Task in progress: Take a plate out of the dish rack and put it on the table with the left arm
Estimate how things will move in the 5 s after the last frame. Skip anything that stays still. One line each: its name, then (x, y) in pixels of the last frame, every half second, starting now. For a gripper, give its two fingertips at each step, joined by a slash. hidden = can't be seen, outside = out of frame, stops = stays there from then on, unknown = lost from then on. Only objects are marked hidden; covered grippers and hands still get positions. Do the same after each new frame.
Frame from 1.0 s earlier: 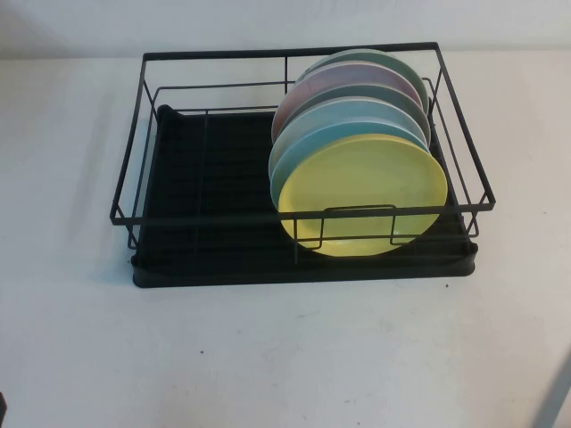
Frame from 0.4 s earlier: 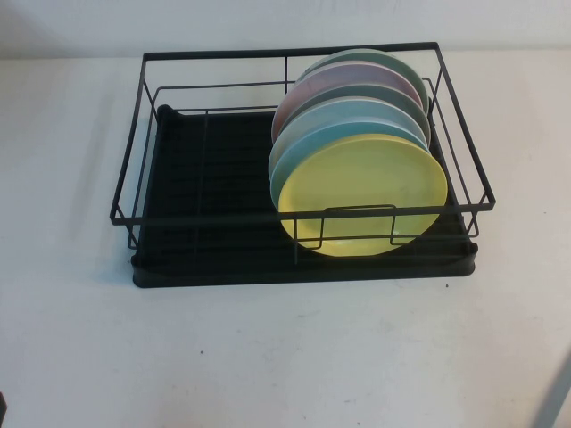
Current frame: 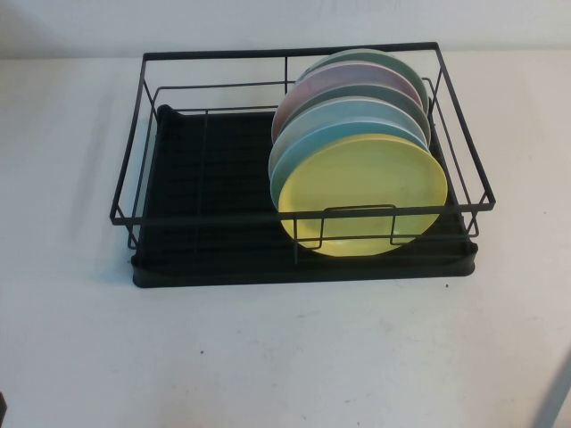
yellow plate: (362, 194) (362, 194) (362, 194) (362, 194) (362, 194) (362, 194) (362, 194) (362, 194) (362, 194) (363, 185) (366, 163)
robot's left gripper: (0, 405)/(0, 405) (0, 405)/(0, 405) outside outside (47, 260)/(47, 260) (118, 129)/(118, 129) (296, 139)/(297, 142) (324, 132)/(338, 169) (334, 137)/(347, 173) (343, 145)/(352, 168) (357, 125)/(359, 130)

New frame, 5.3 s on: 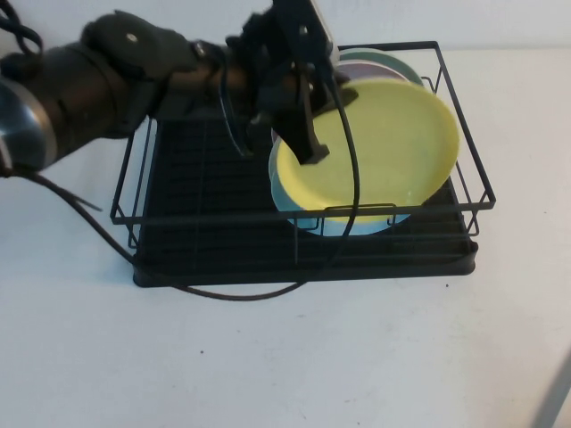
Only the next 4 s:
yellow plate: (368, 150) (342, 135) (310, 273) (291, 350) (286, 355) (288, 360) stops
robot's left gripper: (353, 90)/(356, 96) outside (236, 216)/(240, 218) (224, 326)/(228, 326) (209, 318)/(235, 319) (169, 255)/(171, 256) (98, 371)/(98, 371) outside outside

